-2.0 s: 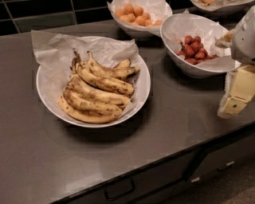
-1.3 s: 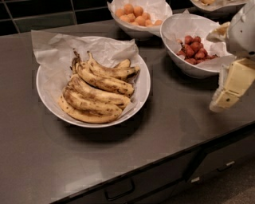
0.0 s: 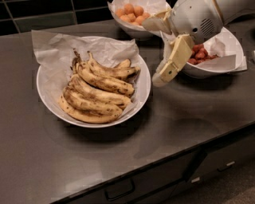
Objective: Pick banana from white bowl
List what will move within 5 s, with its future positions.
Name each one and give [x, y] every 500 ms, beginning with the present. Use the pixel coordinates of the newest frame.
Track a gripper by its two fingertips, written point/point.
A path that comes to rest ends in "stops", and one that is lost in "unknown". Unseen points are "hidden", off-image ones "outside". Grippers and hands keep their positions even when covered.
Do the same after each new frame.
robot gripper: [156, 82]/[143, 25] [135, 92]/[131, 37] [116, 97]/[118, 49] [103, 101]/[106, 59] [99, 106]/[103, 64] [96, 110]/[99, 68] [94, 114]/[96, 69] [92, 111]/[94, 71] [90, 111]/[92, 73] [87, 111]/[90, 74] [83, 115]/[86, 75]

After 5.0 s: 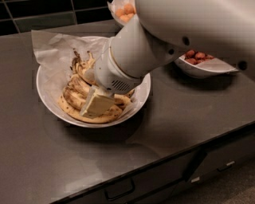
robot gripper: [83, 115]/[86, 75] [82, 120]/[85, 81] [83, 124]/[86, 86] [83, 124]/[87, 88] [84, 117]/[86, 93] [85, 115]/[88, 92] [86, 115]/[90, 89] [86, 115]/[89, 90] [86, 116]/[89, 91] [85, 116]/[88, 93] [92, 113]/[94, 91]

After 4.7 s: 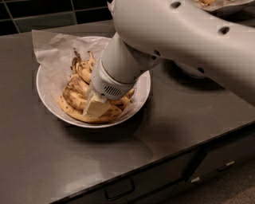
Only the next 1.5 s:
brown-spotted ripe banana: [91, 104] [92, 97] [106, 78] [119, 63]
robot gripper: [85, 116]/[88, 94] [95, 111]/[97, 89] [118, 98]/[117, 75] [137, 87]/[135, 63]

